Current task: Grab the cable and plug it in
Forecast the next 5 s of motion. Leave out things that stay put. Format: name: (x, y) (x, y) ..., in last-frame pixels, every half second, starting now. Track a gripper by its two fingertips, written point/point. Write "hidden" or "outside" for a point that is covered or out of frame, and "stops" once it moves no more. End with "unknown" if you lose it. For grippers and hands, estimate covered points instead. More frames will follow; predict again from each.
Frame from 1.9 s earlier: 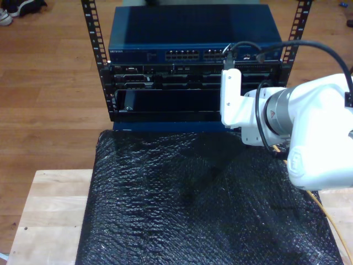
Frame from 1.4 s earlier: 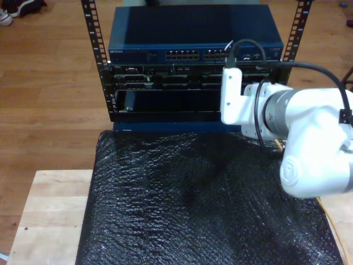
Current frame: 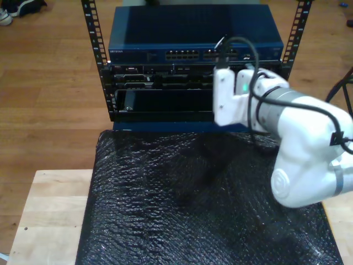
yellow ethernet cable: (295, 157) (295, 159) (295, 159) (294, 154) (292, 149) (290, 145) (289, 144) (288, 144) stops
robot's right gripper: (233, 89)/(233, 84) (228, 89)/(228, 85) (229, 87)/(229, 83) (230, 80)/(230, 76) (232, 70)/(233, 66) (243, 66)/(244, 62) (252, 64)/(253, 60) (243, 67)/(244, 64) (245, 65)/(246, 62) (244, 63)/(245, 60) (242, 64)/(242, 60)

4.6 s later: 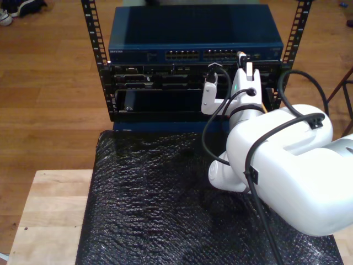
robot's right gripper: (244, 63)/(245, 59) (241, 63)/(242, 60) (240, 64)/(241, 61) (239, 62)/(239, 59) (242, 61)/(242, 58) (242, 60)/(242, 57) (238, 60)/(239, 57) (236, 60)/(237, 56) (235, 62)/(236, 58) (232, 65)/(234, 56) (235, 67)/(238, 54)

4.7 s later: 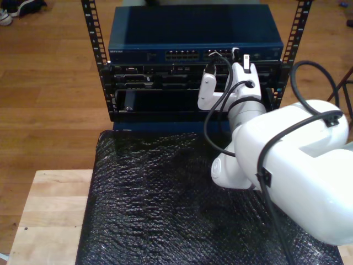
robot's right gripper: (236, 65)/(238, 54) (235, 71)/(238, 54) (259, 83)/(261, 54) (313, 114)/(310, 77) outside outside outside outside outside outside outside

